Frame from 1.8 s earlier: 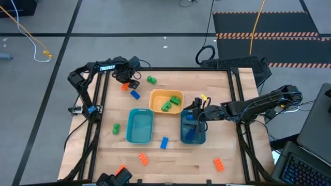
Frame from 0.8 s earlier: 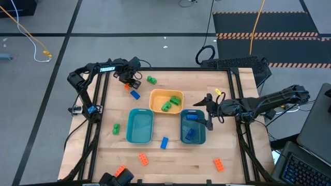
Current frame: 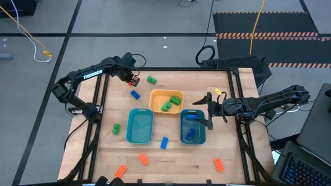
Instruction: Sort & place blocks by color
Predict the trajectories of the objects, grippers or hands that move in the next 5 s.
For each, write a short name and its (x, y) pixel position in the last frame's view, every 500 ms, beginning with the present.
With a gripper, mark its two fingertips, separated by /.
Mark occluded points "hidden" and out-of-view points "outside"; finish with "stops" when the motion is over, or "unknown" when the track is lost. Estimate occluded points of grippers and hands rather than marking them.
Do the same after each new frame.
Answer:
orange brick: (131, 81) (130, 81) (131, 83) (135, 96) (138, 109) (141, 122) (144, 132) (146, 135) stops
robot's left gripper: (130, 80)/(130, 80) (129, 79)/(135, 84) (130, 82)/(134, 85) (131, 79)/(133, 80) (137, 102)/(139, 104) (137, 122)/(139, 125) (138, 123)/(143, 130) (145, 145)/(145, 153) (155, 164)/(153, 171) (148, 160)/(144, 164) (146, 156)/(141, 160)

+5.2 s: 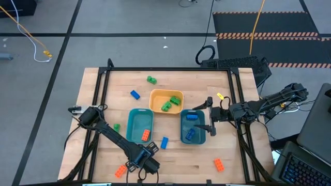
robot's left gripper: (148, 155)/(141, 160) (148, 154)/(139, 161) (146, 157)/(142, 161) (153, 155)/(150, 159) (150, 128)/(150, 133) (142, 118)/(144, 122) (140, 118)/(145, 127) (143, 109)/(147, 118) (143, 94)/(146, 100) (118, 109)/(122, 112) (110, 122)/(118, 126)
robot's right gripper: (194, 124)/(193, 109) (194, 124)/(193, 109) (194, 124)/(193, 109) (194, 124)/(193, 109) (194, 125)/(193, 109) (195, 128)/(193, 113) (195, 127)/(193, 111) (193, 124)/(192, 108) (187, 126)/(188, 111) (184, 125)/(186, 110) (183, 122)/(185, 108)

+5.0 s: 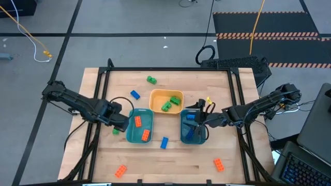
orange brick: (146, 135) (141, 134) (136, 132) stops
green brick: (116, 129) (116, 129) (116, 129) (117, 128) hidden (156, 93) (160, 95) (165, 99) stops
robot's left gripper: (110, 122)/(118, 126) (109, 126)/(118, 130) (110, 128)/(118, 130) (114, 129)/(118, 130) (116, 117)/(120, 119) (145, 89)/(148, 91) (152, 92)/(156, 95) (151, 77)/(158, 84) (142, 70)/(146, 76) (143, 75)/(144, 83) (149, 74)/(150, 81)
robot's right gripper: (183, 122)/(185, 108) (183, 120)/(185, 106) (183, 120)/(185, 106) (182, 118)/(185, 104) (182, 118)/(185, 104) (182, 118)/(185, 104) (182, 117)/(185, 103) (182, 111)/(185, 97) (183, 106)/(188, 93) (183, 104)/(188, 92) (181, 102)/(187, 89)

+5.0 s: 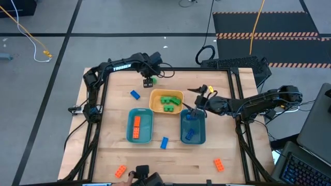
green brick: (152, 80) (152, 80) (152, 80) hidden hidden hidden hidden (160, 105) (160, 105) (160, 105) hidden
robot's left gripper: (149, 74)/(149, 81) (151, 75)/(152, 82) (150, 78)/(151, 84) (148, 78)/(148, 80) (159, 79)/(160, 82) (160, 97)/(161, 100) (159, 101)/(159, 103) (161, 102)/(161, 104) (161, 102)/(161, 105) (161, 102)/(161, 105) (157, 96)/(159, 105)
robot's right gripper: (181, 102)/(187, 90) (181, 100)/(187, 87) (181, 102)/(187, 89) (184, 104)/(189, 91) (188, 101)/(194, 88) (192, 102)/(197, 89) (192, 106)/(197, 93) stops

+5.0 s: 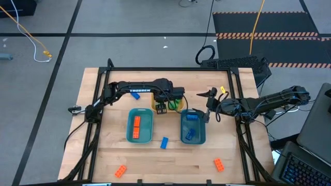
orange brick: (219, 165) (219, 165) (219, 165) (219, 165) (219, 165) hidden hidden hidden hidden (182, 149) (165, 138)
robot's left gripper: (157, 96)/(159, 105) (165, 93)/(167, 101) (172, 103)/(173, 109) (169, 107)/(169, 113) (167, 114)/(167, 120) (166, 120)/(165, 127) (165, 122)/(165, 129) (164, 123)/(163, 130) (151, 116)/(151, 122) (149, 114)/(150, 120) (146, 116)/(146, 123)
robot's right gripper: (192, 108)/(197, 95) (192, 111)/(196, 98) (192, 118)/(193, 104) (196, 133)/(197, 119) (211, 155)/(221, 146) (215, 163)/(226, 155) (215, 169)/(225, 161) (214, 167)/(221, 161) (214, 165)/(217, 162) (184, 155)/(185, 151) (159, 134)/(160, 129)

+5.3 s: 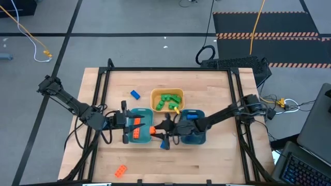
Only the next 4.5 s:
orange brick: (153, 130) (145, 132) stops
robot's right gripper: (151, 133)/(151, 128) (143, 133)/(144, 128) (143, 130)/(144, 122) (154, 140)/(152, 128) (166, 150)/(162, 140) (167, 147)/(163, 138) (166, 149)/(161, 141) (168, 148)/(165, 143) (169, 134)/(167, 129) (189, 129)/(189, 124)

